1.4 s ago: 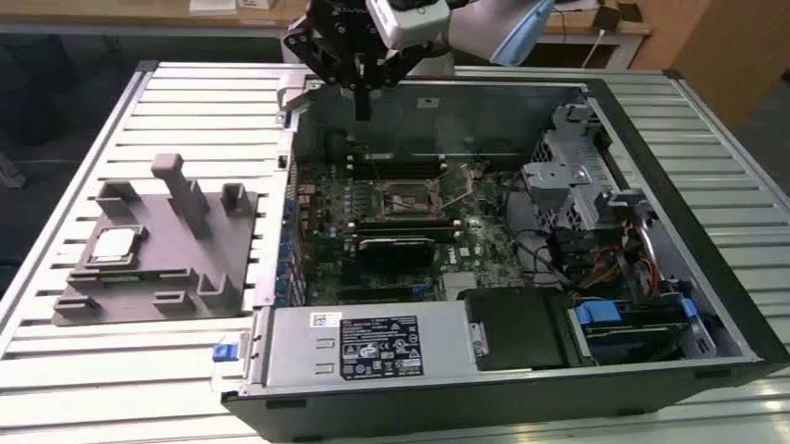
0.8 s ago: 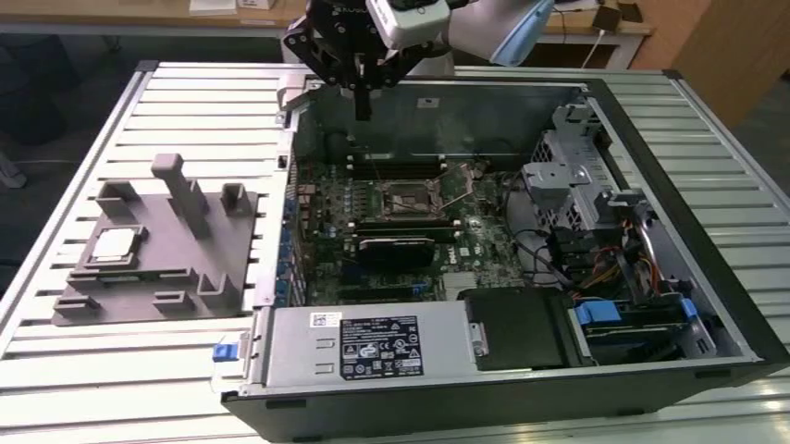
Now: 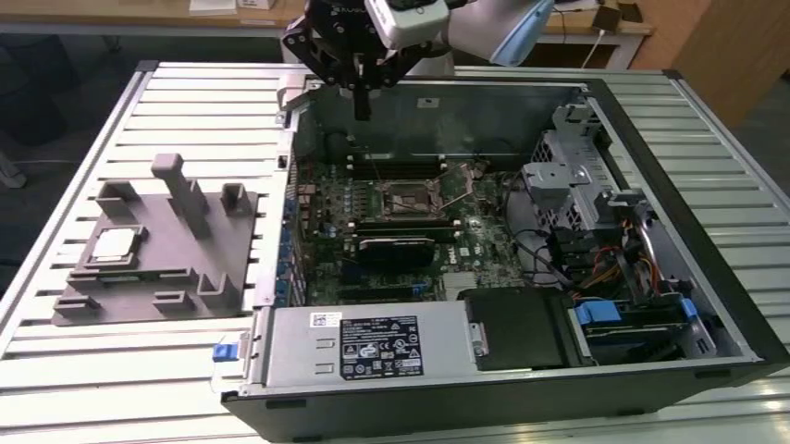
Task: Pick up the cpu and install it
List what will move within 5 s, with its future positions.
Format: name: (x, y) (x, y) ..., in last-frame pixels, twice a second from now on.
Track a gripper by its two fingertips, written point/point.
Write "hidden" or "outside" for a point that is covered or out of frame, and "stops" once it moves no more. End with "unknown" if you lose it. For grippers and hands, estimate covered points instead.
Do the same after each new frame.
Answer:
gripper: (366, 126)/(366, 126) (359, 126)/(359, 126) (350, 126)/(350, 126) (340, 126)/(340, 126) (330, 126)/(330, 126) (321, 126)/(321, 126) (312, 126)/(311, 126) (301, 127)/(301, 126) (291, 127)/(291, 127) (282, 127)/(281, 127) (272, 127)/(272, 127)

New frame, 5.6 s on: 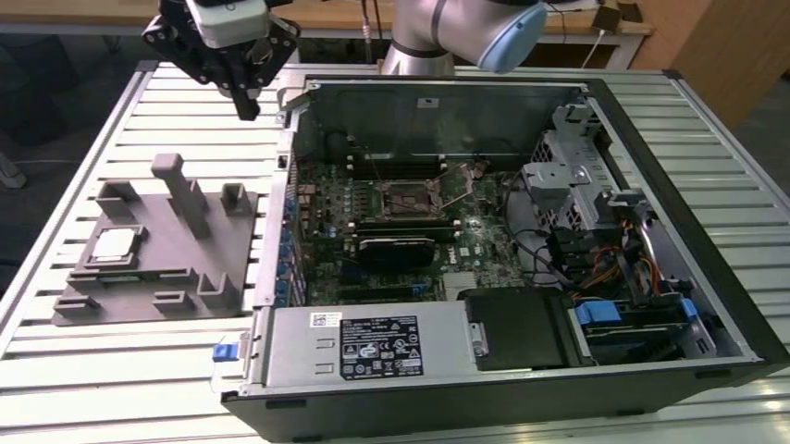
gripper: (261, 127)/(260, 127) (249, 127)/(249, 127) (236, 127)/(235, 127) (222, 127)/(222, 127) (211, 127)/(210, 127) (200, 128)/(200, 128) (193, 128)/(192, 128) (183, 129)/(183, 129) (171, 130)/(171, 130) (162, 132)/(161, 132) (153, 135)/(152, 135)

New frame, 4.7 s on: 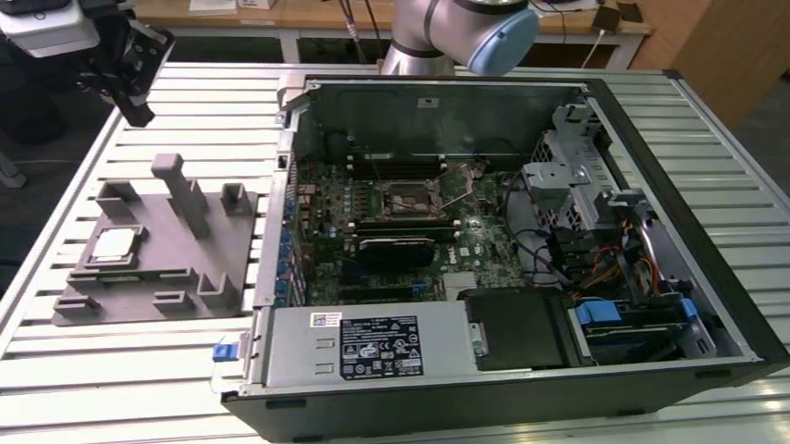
gripper: (158, 133)/(158, 133) (149, 137)/(148, 137) (140, 140)/(139, 140) (135, 144)/(135, 144) (133, 148)/(133, 148) (131, 152)/(131, 152) (130, 156)/(129, 156) (128, 160)/(127, 160) (126, 164)/(125, 164) (123, 168)/(122, 168) (121, 173)/(120, 173)

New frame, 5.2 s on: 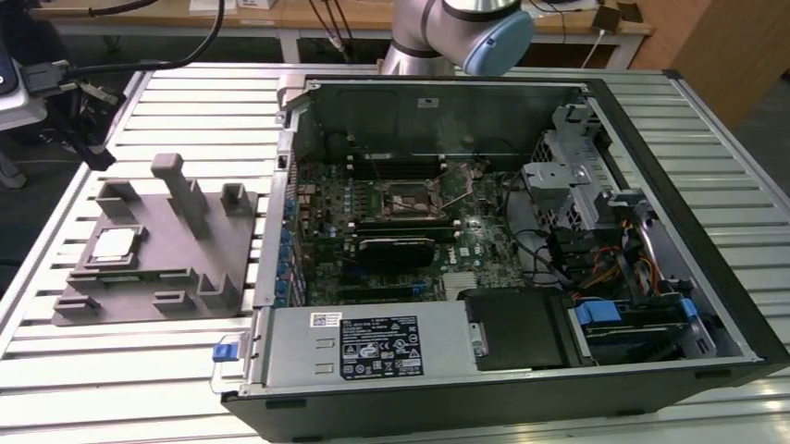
gripper: (120, 174)/(120, 174) (120, 178)/(120, 178) (121, 179)/(120, 179) (121, 179)/(120, 179) (121, 179)/(121, 179) (121, 183)/(121, 183) (120, 187)/(120, 187) (120, 193)/(120, 193) (121, 200)/(121, 200) (120, 206)/(120, 206) (119, 212)/(118, 212)

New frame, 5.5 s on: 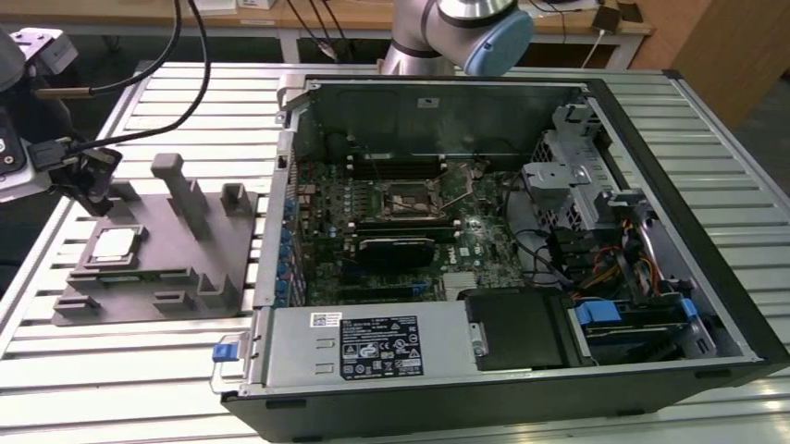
gripper: (119, 217)/(118, 217) (118, 223)/(117, 223) (118, 229)/(117, 229) (118, 234)/(118, 234) (120, 239)/(120, 239) (122, 242)/(121, 242) stops

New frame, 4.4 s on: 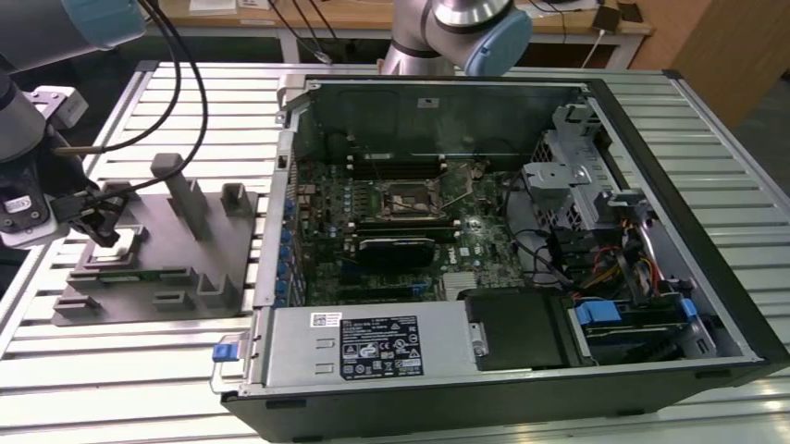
gripper: (126, 247)/(126, 247) (126, 247)/(126, 247) (131, 247)/(121, 246) (139, 247)/(112, 245) (143, 247)/(107, 245) (145, 246)/(104, 244) (146, 247)/(105, 246) (147, 249)/(107, 249) stops

